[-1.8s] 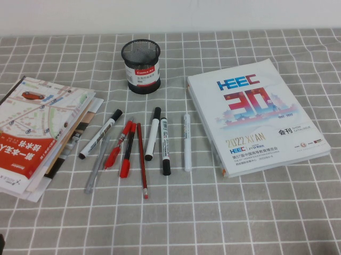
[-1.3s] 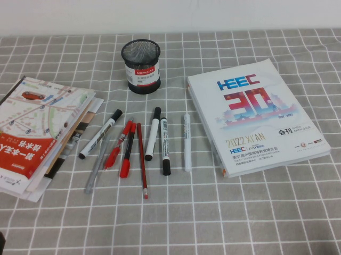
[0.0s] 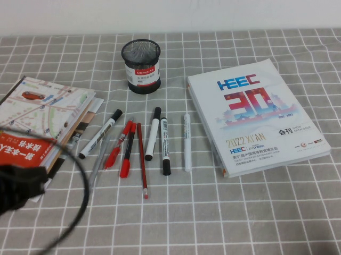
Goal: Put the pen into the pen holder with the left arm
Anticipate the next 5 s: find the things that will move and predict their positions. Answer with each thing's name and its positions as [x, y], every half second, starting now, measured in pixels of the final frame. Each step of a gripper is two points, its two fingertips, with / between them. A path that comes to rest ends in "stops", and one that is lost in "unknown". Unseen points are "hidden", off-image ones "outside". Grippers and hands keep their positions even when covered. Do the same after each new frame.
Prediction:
white marker with black cap: [101, 134] [101, 134] [101, 134] [101, 134] [102, 131] [105, 127] [108, 90] [117, 33] [131, 22] [131, 24] [129, 33]
robot's left gripper: [37, 176]/[37, 176] [74, 143]/[74, 143] [101, 130]/[101, 130] [94, 128]/[105, 133] [96, 131]/[106, 136] [98, 137]/[102, 139] [114, 81]/[119, 83] [116, 39]/[121, 40] [135, 20]/[140, 23] [132, 23]/[137, 25] [132, 49]/[137, 51]

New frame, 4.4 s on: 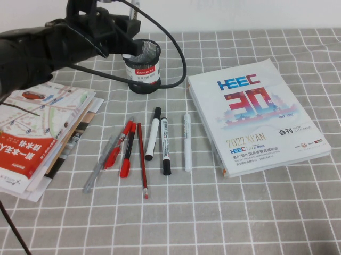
white marker with black cap: [132, 22] [130, 31] [128, 40] [125, 27] [132, 27] [134, 33] [137, 58] stops
robot's left gripper: [131, 22]/[136, 24] [137, 40]/[141, 42] [124, 44]/[130, 46] [127, 12]/[133, 13] [132, 21]/[137, 21] [135, 36]/[140, 37] [130, 36]/[145, 39] outside [26, 49]/[26, 49] outside outside

